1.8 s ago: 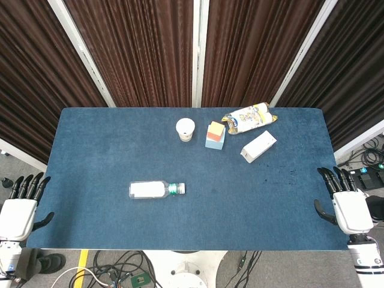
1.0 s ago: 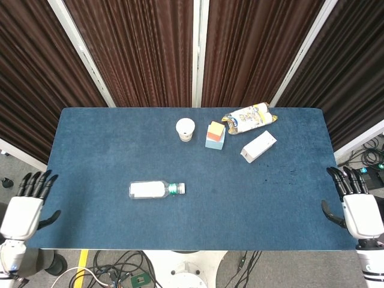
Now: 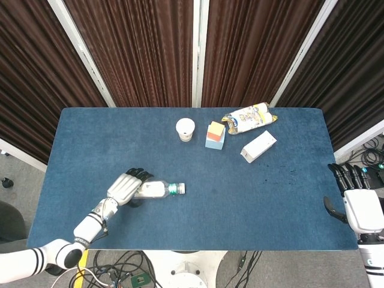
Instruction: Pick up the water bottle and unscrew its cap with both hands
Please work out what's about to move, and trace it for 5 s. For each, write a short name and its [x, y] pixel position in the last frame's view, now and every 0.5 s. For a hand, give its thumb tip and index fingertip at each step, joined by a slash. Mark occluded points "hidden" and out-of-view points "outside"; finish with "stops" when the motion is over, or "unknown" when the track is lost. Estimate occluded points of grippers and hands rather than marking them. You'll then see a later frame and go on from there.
clear water bottle with white label: [155, 190] [155, 190] [157, 191] [166, 200] [170, 194] [173, 191] [174, 191] [173, 191] stops
white bottle cap: [182, 188] [182, 188] [184, 188] [196, 200] [201, 191] [204, 187] [205, 187] [204, 188] [202, 190] [200, 192] [200, 192]
left robot hand: [139, 205]/[153, 176] [143, 203]/[154, 179] [148, 202]/[155, 181] [156, 211]/[166, 190] [163, 205]/[170, 184] [166, 203]/[173, 180] [168, 203]/[174, 180] [167, 202]/[174, 180] [167, 202]/[173, 180] stops
right robot hand: [325, 197]/[328, 164] [324, 197]/[327, 164] [320, 195]/[323, 163] [267, 193]/[257, 171] [234, 195]/[225, 177] [219, 195]/[211, 179] [216, 196]/[207, 179] [214, 198]/[204, 180] [212, 199]/[202, 182] [210, 202]/[199, 184] [209, 200]/[198, 183]

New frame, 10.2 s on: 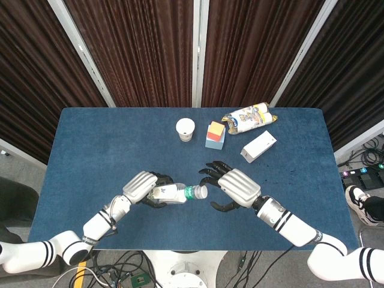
white bottle cap: [202, 192] [201, 191] [201, 192] [201, 191] [201, 191] [201, 190] [201, 187] [201, 186] [202, 187] [202, 186] [205, 183]
right robot hand: [211, 203]/[200, 186] [212, 200]/[202, 184] [213, 201]/[203, 185] [210, 203]/[200, 186] [212, 202]/[202, 185] [213, 201]/[203, 184] [212, 193]/[199, 177] [209, 193]/[196, 175] [208, 193]/[194, 176] [206, 192]/[197, 178] [208, 190]/[200, 176]

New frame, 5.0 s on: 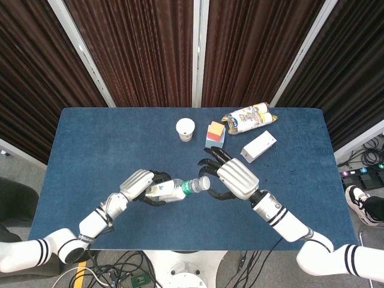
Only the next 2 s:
clear water bottle with white label: [170, 190] [162, 188] [154, 187] stops
white bottle cap: [205, 183] [219, 183] [225, 190] [218, 195] [214, 198]
left robot hand: [165, 202]/[170, 179] [151, 199]/[160, 175] [136, 199]/[152, 171] [108, 181]/[110, 150] [72, 184]/[71, 153]
right robot hand: [208, 190]/[200, 176] [222, 189]/[215, 176] [229, 196]/[221, 183] [223, 201]/[215, 189] [236, 189]/[224, 163]

